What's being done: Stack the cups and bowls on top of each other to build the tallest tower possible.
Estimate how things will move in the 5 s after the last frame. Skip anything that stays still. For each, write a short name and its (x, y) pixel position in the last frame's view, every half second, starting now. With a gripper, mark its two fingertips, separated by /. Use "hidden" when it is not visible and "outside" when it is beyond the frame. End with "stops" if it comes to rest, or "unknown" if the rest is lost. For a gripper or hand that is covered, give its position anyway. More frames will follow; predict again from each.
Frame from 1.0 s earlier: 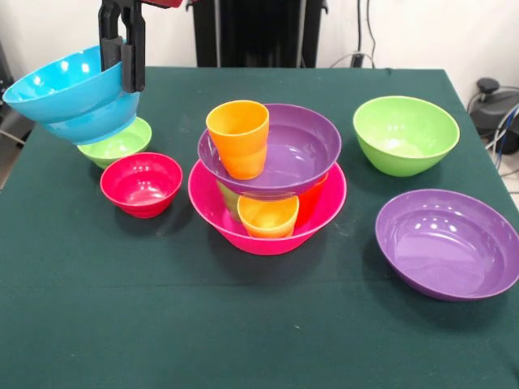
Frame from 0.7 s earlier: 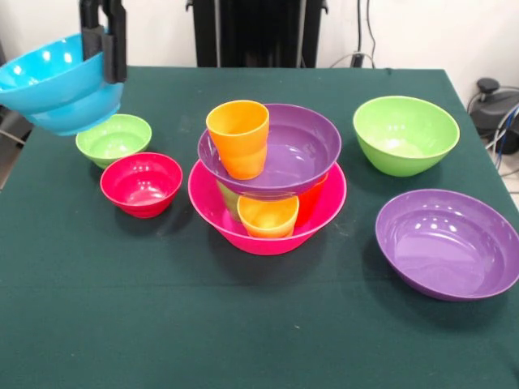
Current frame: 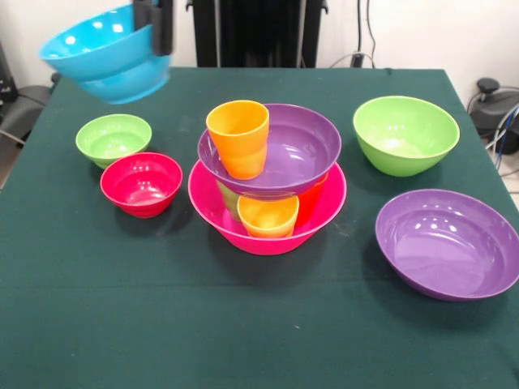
blue bowl: (109, 53) (195, 62) (227, 86) (216, 83) (207, 90) (204, 102) (218, 105) (224, 99) (216, 89) (222, 79) (248, 71)
orange cup: (239, 139) (239, 139) (239, 139) (239, 139) (239, 139) (239, 139) (239, 139) (239, 139) (239, 139) (239, 139) (244, 129)
gripper: (143, 58)/(143, 58) (226, 67)/(226, 67) (267, 96)/(267, 96) (259, 96)/(259, 96) (243, 107)/(243, 107) (238, 125)/(238, 125) (251, 130)/(251, 130) (260, 125)/(260, 125) (248, 114)/(248, 114) (252, 105)/(252, 105) (276, 98)/(276, 98)

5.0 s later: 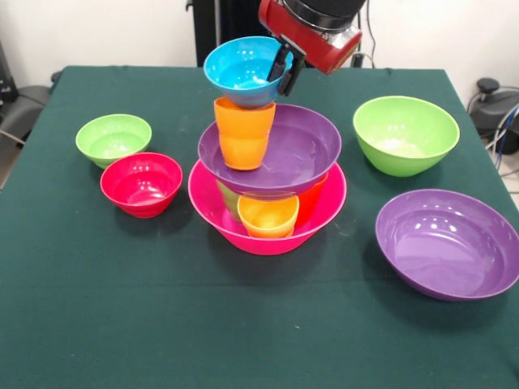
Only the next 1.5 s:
blue bowl: (248, 71) (245, 74) (235, 73) (226, 72)
gripper: (277, 98)/(277, 98) (275, 102)/(275, 102) (264, 100)/(264, 100) (254, 99)/(254, 99)

